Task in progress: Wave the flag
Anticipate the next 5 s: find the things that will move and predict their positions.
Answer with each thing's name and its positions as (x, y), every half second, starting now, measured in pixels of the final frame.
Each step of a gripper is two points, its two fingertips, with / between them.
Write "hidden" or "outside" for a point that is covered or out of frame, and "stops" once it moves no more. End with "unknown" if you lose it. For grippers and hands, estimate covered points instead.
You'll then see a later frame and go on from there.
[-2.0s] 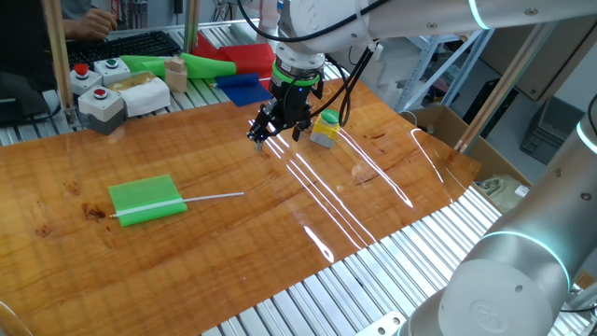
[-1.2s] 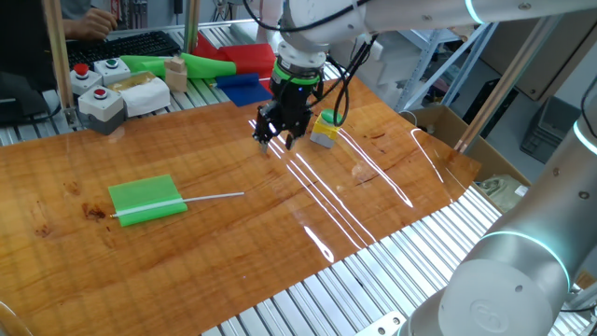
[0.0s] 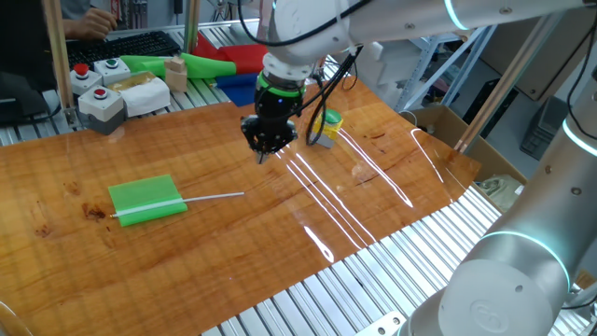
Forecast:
gripper: (259, 162)/(259, 162) (250, 170)/(250, 170) (243, 177)/(243, 177) (237, 183)/(237, 183) (233, 186)/(233, 186) stops

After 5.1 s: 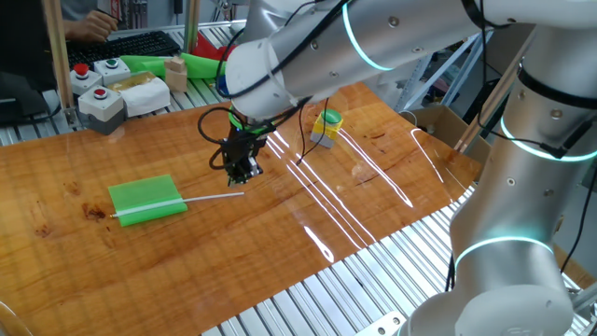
green flag with white stick: (153, 200) (153, 200) (153, 200) (153, 200) (153, 200) (153, 200) (153, 200) (153, 204) (154, 209) (154, 211) (157, 219)
gripper: (232, 185)/(232, 185) (228, 183)/(232, 188) (225, 186)/(229, 192) (216, 189)/(219, 195) (211, 189)/(214, 195) (210, 190)/(213, 196) (209, 193)/(212, 199) (211, 197)/(214, 203) (212, 200)/(213, 202) (212, 200)/(213, 201) (216, 195)/(217, 196)

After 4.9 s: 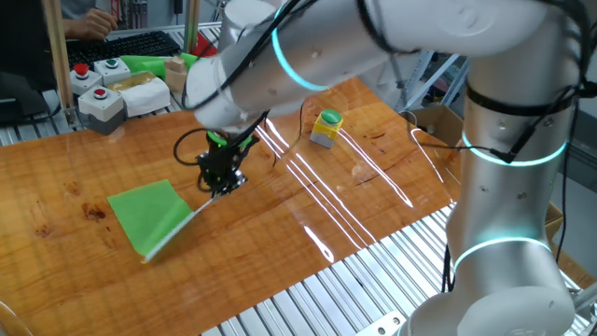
green flag with white stick: (157, 217) (165, 227) (200, 237) (255, 226) (279, 210) (294, 195) (297, 183) (284, 183) (270, 184) (265, 183) (280, 178)
gripper: (216, 195)/(217, 195) (225, 185)/(226, 185) (245, 170)/(247, 170) (263, 156)/(264, 155) (275, 142)/(276, 142) (281, 127)/(282, 126) (287, 115)/(288, 115) (282, 113)/(283, 113) (258, 116)/(259, 116) (250, 118)/(252, 118) (263, 113)/(264, 113)

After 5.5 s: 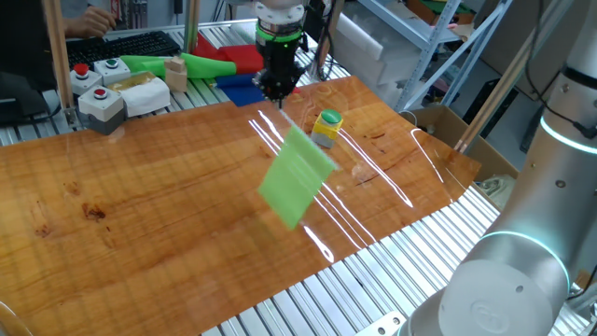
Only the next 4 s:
green flag with white stick: (295, 174) (313, 165) (327, 158) (298, 174) (270, 189) (265, 188) (277, 186) (292, 183) (294, 181)
gripper: (276, 109)/(277, 108) (293, 102)/(293, 102) (287, 111)/(288, 110) (272, 118)/(273, 118) (263, 121)/(264, 121) (264, 119)/(265, 119) (268, 119)/(269, 118) stops

